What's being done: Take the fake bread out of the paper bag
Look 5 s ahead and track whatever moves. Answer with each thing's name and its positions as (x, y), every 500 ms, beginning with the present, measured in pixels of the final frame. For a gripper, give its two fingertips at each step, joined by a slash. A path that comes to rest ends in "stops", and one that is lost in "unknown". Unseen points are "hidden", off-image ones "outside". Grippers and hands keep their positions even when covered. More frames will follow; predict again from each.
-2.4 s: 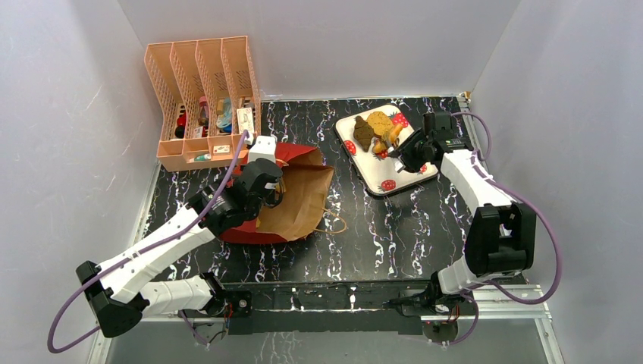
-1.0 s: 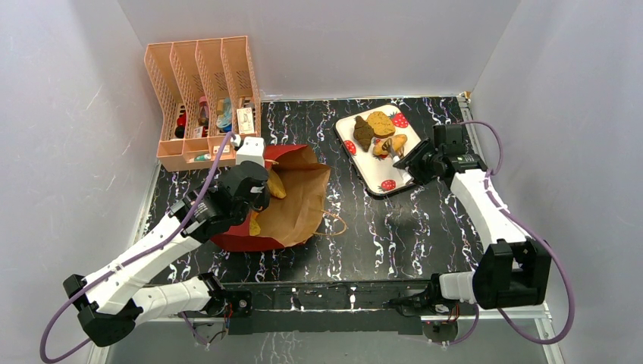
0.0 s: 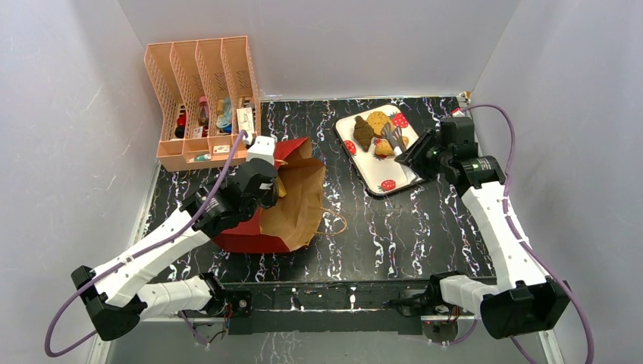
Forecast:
metal tongs: (398, 151) (369, 166) (342, 186) (329, 199) (314, 210) (307, 209) (303, 206) (297, 202) (293, 198) (303, 196) (313, 194)
robot's right gripper: (398, 160)/(403, 164) (367, 161)/(374, 164) (345, 200)/(352, 200) (338, 217)/(345, 216) (318, 223)/(327, 221) (310, 218)/(319, 216) (306, 213)/(315, 210) (301, 209)/(309, 206) (298, 205)/(305, 202) (307, 199)/(315, 197) (317, 205)/(325, 203)

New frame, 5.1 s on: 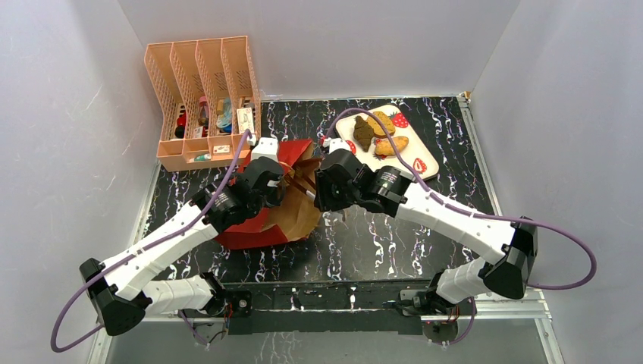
metal tongs: (314, 194) (306, 202) (296, 205) (287, 201) (281, 198) (277, 196) (282, 195) (299, 194) (317, 195) (340, 198) (368, 200)
long baguette bread: (279, 176) (279, 181) hidden hidden hidden hidden hidden hidden hidden (323, 169) (344, 165)
robot's right gripper: (317, 203)/(325, 201) (314, 214)/(320, 212) (309, 220)/(315, 218) (304, 218)/(311, 215) (303, 215)/(313, 210) (303, 213)/(309, 210) (305, 207)/(308, 206) (316, 200)/(319, 199) (325, 204)/(329, 203) (338, 209)/(342, 208) (363, 213)/(367, 213)

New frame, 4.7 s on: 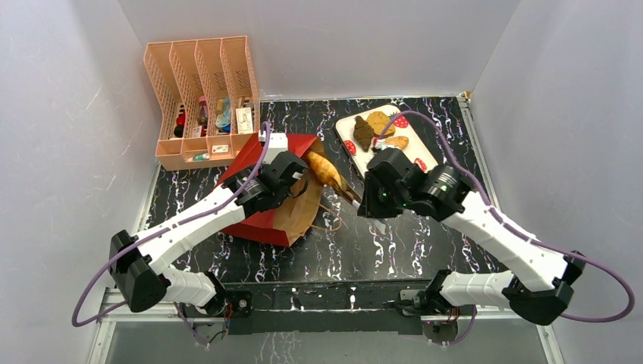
red paper bag: (274, 188) (277, 189) (281, 192) (285, 194) (285, 196) (286, 197) (286, 198) (284, 199) stops
metal tongs: (352, 200) (374, 196) (387, 190) (393, 189) (393, 188) (393, 187) (370, 200) (360, 197) stops
long baguette bread: (323, 169) (358, 161) (386, 152) (404, 154) (407, 157) stops
robot's left gripper: (277, 184)/(277, 184) (281, 186)/(281, 186) (283, 186)/(283, 186) (284, 188)/(284, 188) (282, 191)/(282, 191) (279, 191)/(279, 191) (279, 190)/(279, 190) (274, 192)/(274, 192) (271, 194)/(271, 194) stops
robot's right gripper: (362, 213)/(367, 213) (388, 215)/(392, 216) (388, 203)/(392, 205) (391, 205)/(394, 208) (386, 200)/(389, 203) (381, 193)/(388, 202) (379, 195)/(387, 204) (359, 200)/(371, 208) (345, 201)/(359, 208) (349, 205)/(357, 209) (356, 212)/(360, 214)

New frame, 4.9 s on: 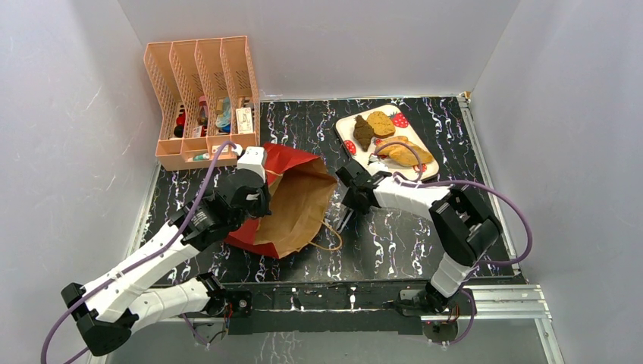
metal tongs: (358, 197) (364, 200) (370, 203) (361, 211) (343, 223) (319, 236) (294, 243) (288, 238) (286, 236) (282, 234) (279, 232)
robot's right gripper: (350, 205)/(355, 208) (358, 213)/(362, 215) (364, 212)/(369, 214) (360, 213)/(365, 214) (345, 239)/(350, 239) (315, 252)/(319, 252) (291, 253)/(295, 254) (281, 246)/(284, 248) (285, 247)/(288, 250) (278, 242)/(280, 245) (273, 235)/(275, 239)

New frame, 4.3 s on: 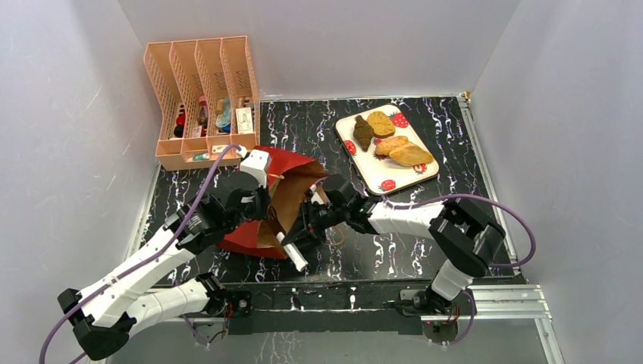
red paper bag: (272, 203) (271, 204) (269, 204) (268, 205) (267, 205) (265, 206) stops
metal tongs: (283, 234) (280, 232) (277, 230) (274, 228) (271, 226) (267, 225) (271, 223) (288, 222) (287, 220) (275, 222) (271, 227)
robot's right gripper: (283, 245)/(285, 249) (276, 240)/(278, 243) (272, 236)/(274, 240) (272, 233)/(276, 239) (267, 227)/(270, 234) (263, 226)/(267, 234) (264, 228)/(267, 234) (289, 225)/(292, 229) (293, 227)/(296, 231) (282, 227)/(285, 231) (281, 233)/(284, 237)

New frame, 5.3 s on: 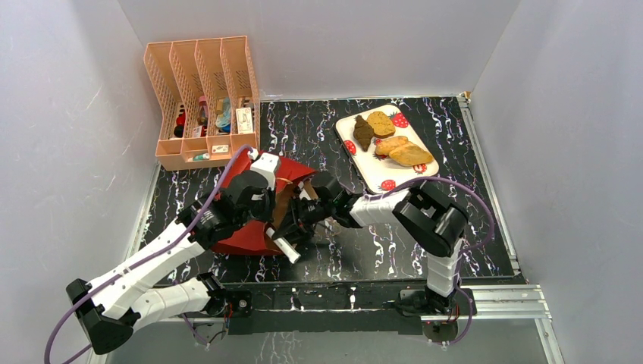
red paper bag: (262, 204) (261, 205) (260, 205) (261, 205) (262, 204) (267, 200) (266, 200) (264, 201) (264, 201) (266, 199) (271, 194)
metal tongs: (268, 230) (265, 228) (261, 225) (261, 226) (263, 226) (270, 223) (267, 222) (261, 216) (261, 216) (263, 214) (269, 213)
robot's left gripper: (276, 205)/(276, 205) (278, 212)/(278, 212) (277, 213)/(277, 213) (274, 210)/(274, 210) (267, 209)/(267, 209) (266, 208)/(266, 208) (266, 208)/(266, 208) (268, 209)/(268, 209) (266, 208)/(266, 208) (260, 203)/(260, 203) (261, 200)/(261, 200)
robot's right gripper: (273, 240)/(276, 243) (268, 237)/(272, 242) (264, 232)/(268, 238) (260, 230)/(263, 235) (269, 234)/(272, 239) (276, 233)/(278, 237) (272, 231)/(274, 235) (263, 223)/(266, 230) (264, 225)/(267, 231) (266, 223)/(269, 227) (270, 221)/(274, 225)

